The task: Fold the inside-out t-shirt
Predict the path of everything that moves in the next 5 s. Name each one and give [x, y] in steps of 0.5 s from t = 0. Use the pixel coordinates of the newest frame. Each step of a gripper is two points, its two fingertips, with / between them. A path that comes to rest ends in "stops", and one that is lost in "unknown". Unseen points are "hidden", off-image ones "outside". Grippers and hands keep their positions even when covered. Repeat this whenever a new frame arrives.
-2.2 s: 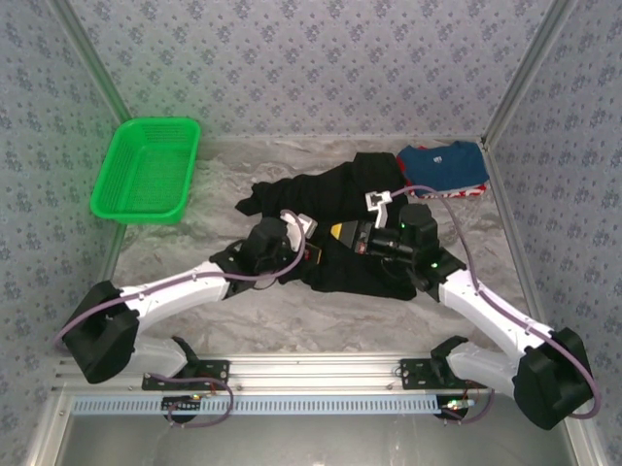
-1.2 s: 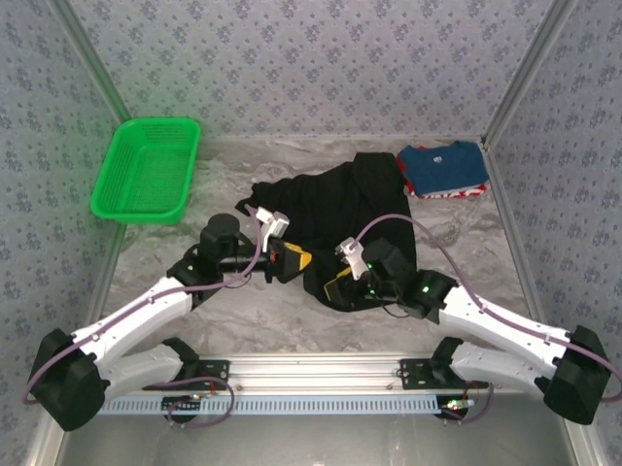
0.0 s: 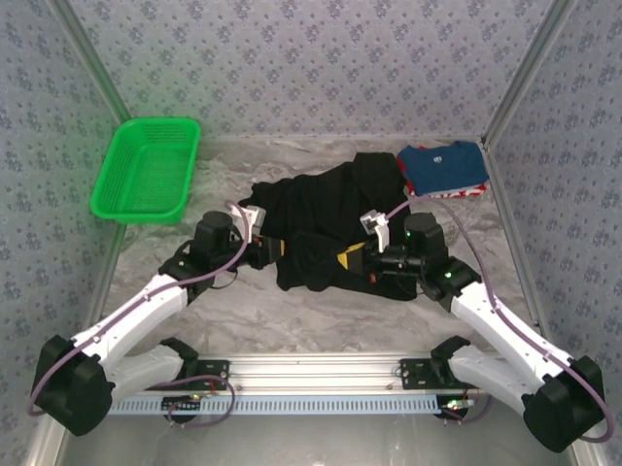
robot's left gripper: [276, 243]/[283, 244] [304, 249]/[314, 259] [331, 244]/[336, 255] [337, 242]/[337, 242] [335, 238]/[335, 238] [328, 231]/[335, 237] [315, 245]/[325, 252] [314, 235]/[314, 235] [305, 238]/[305, 238] [327, 260]/[333, 265] [344, 266]/[353, 272]
robot's right gripper: [339, 256]/[340, 256] [338, 254]/[338, 253] [339, 256]/[339, 256] [346, 258]/[352, 253] [337, 257]/[350, 241] [344, 247]/[345, 247] [347, 243]/[348, 243] [357, 242]/[358, 242] [363, 246]/[363, 246] stops

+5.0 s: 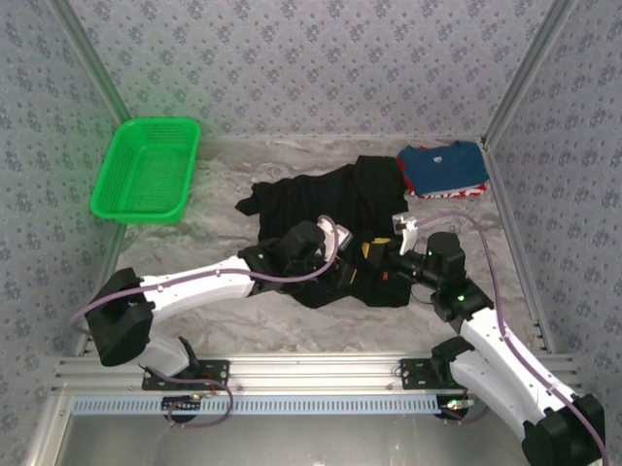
robot's left gripper: [345, 266]/[353, 272] [326, 249]/[326, 249] [322, 249]/[322, 249] [320, 247]/[320, 247] [293, 251]/[293, 251] [282, 258]/[294, 262] [299, 260]/[311, 267] [302, 264]/[310, 269] [307, 252]/[307, 252] [301, 245]/[301, 245] [295, 241]/[295, 241]
robot's right gripper: [363, 244]/[364, 244] [369, 247]/[373, 245] [360, 261]/[372, 253] [345, 257]/[353, 250] [344, 242]/[345, 242] [330, 246]/[330, 246] [334, 243]/[334, 243] [336, 242]/[337, 242] [338, 242]/[339, 242] [348, 236]/[352, 235] [349, 245]/[359, 242]

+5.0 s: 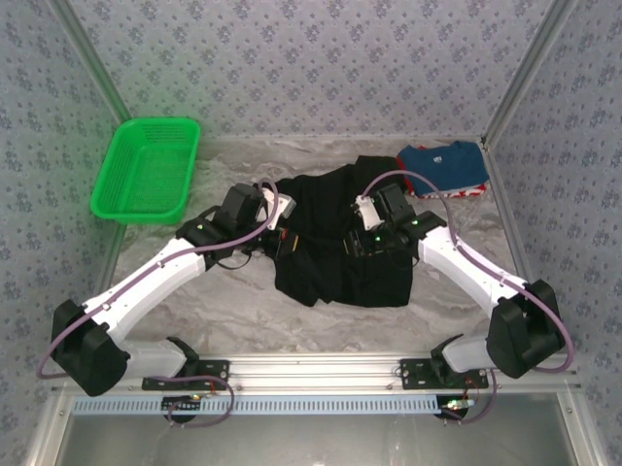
robot's left gripper: [295, 241]/[295, 241] [298, 237]/[298, 237] [304, 225]/[304, 225] [304, 227]/[304, 227] [304, 227]/[304, 227] [299, 227]/[308, 239] [322, 232]/[327, 261] [327, 230]/[331, 256] [329, 240]/[330, 246] [316, 231]/[316, 231] [253, 215]/[253, 215]
robot's right gripper: [349, 245]/[360, 242] [339, 245]/[356, 239] [320, 241]/[339, 220] [306, 239]/[319, 218] [317, 231]/[317, 230] [333, 238]/[334, 237] [332, 241]/[332, 240] [332, 241]/[333, 240] [332, 241]/[333, 240] [335, 239]/[340, 233] [367, 244]/[387, 242]

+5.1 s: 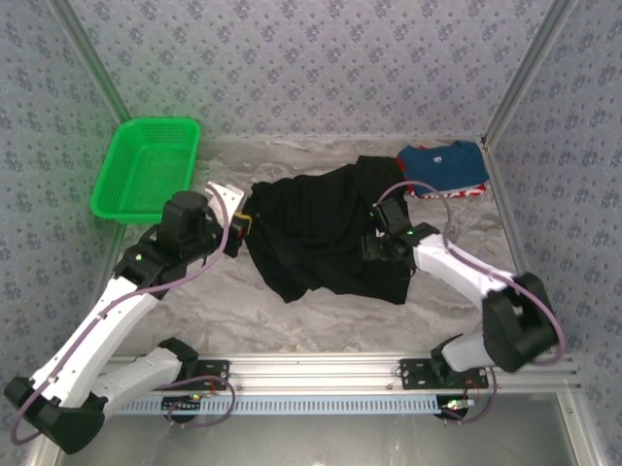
black t-shirt with floral print: [332, 231] [330, 233] [316, 229] [302, 226] [306, 237] [307, 238] [306, 238] [305, 238] [305, 238] [302, 237] [298, 235]
robot's left gripper: [247, 218]/[247, 218] [243, 226]/[243, 226] [222, 227]/[222, 227] [172, 210]/[172, 210] [188, 220]/[189, 220] [186, 217]/[186, 217] [176, 218]/[176, 218] [175, 217]/[175, 217] [176, 217]/[176, 217] [172, 218]/[172, 218] [150, 210]/[150, 210]
robot's right gripper: [367, 248]/[387, 246] [361, 260]/[375, 262] [385, 236]/[386, 237] [424, 236]/[424, 236] [393, 266]/[407, 268] [389, 270]/[400, 271] [406, 267]/[406, 267] [394, 276]/[409, 284] [393, 265]/[409, 271] [398, 253]/[398, 253] [416, 234]/[417, 234]

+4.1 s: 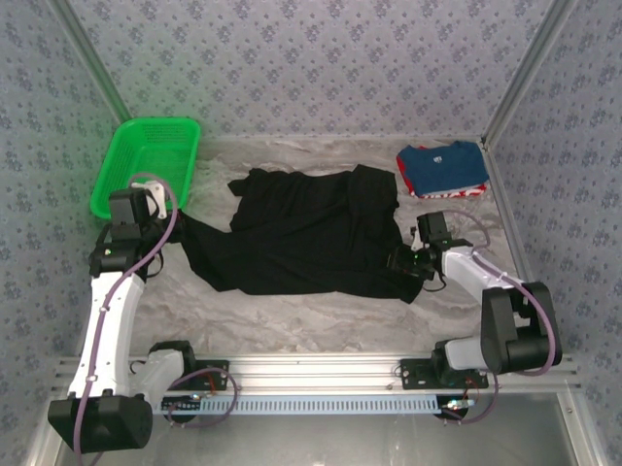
black t-shirt with floral print: [305, 238] [301, 236] [297, 235] [297, 235] [298, 238] [299, 236] [296, 193] [295, 172] [286, 129] [274, 78] [278, 140]
robot's left gripper: [176, 217]/[176, 217] [169, 218]/[169, 218] [149, 210]/[149, 210] [153, 218]/[153, 218] [156, 217]/[156, 217] [159, 216]/[159, 216] [128, 160]/[128, 160] [45, 84]/[45, 84] [64, 61]/[64, 61] [45, 6]/[45, 6] [103, 87]/[103, 87]
robot's right gripper: [392, 264]/[405, 269] [404, 237]/[404, 237] [415, 249]/[416, 249] [397, 291]/[398, 291] [391, 290]/[399, 295] [398, 271]/[398, 271] [460, 151]/[461, 151] [546, 89]/[547, 89] [537, 58]/[538, 58] outside [465, 99]/[466, 99]

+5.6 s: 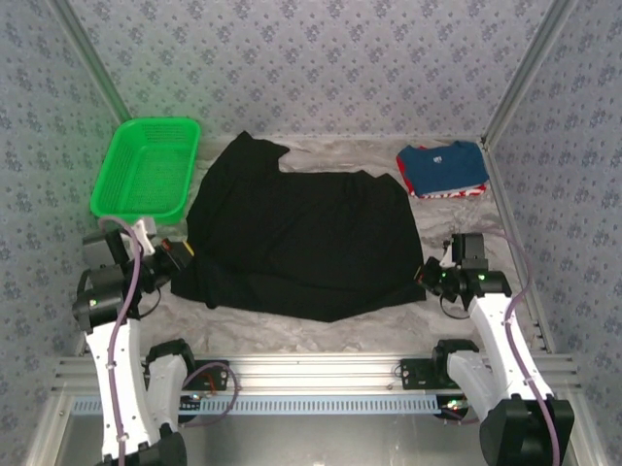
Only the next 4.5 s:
black t-shirt with floral print: [294, 236] [294, 231] [271, 193] [290, 224] [280, 225] [274, 99] [284, 129] [290, 163] [296, 197] [301, 224]
robot's left gripper: [189, 249]/[189, 249] [195, 260]/[195, 260] [133, 164]/[133, 164] [34, 148]/[34, 148] [39, 44]/[39, 44] outside [139, 96]/[139, 96] [226, 274]/[226, 274] [223, 281]/[223, 281] [223, 283]/[223, 283]
robot's right gripper: [419, 276]/[419, 277] [421, 274]/[422, 274] [449, 158]/[450, 159] [547, 166]/[548, 166] [511, 85]/[512, 85] outside [466, 94]/[467, 94] [420, 278]/[421, 278] [427, 278]/[427, 278] [432, 275]/[442, 282]

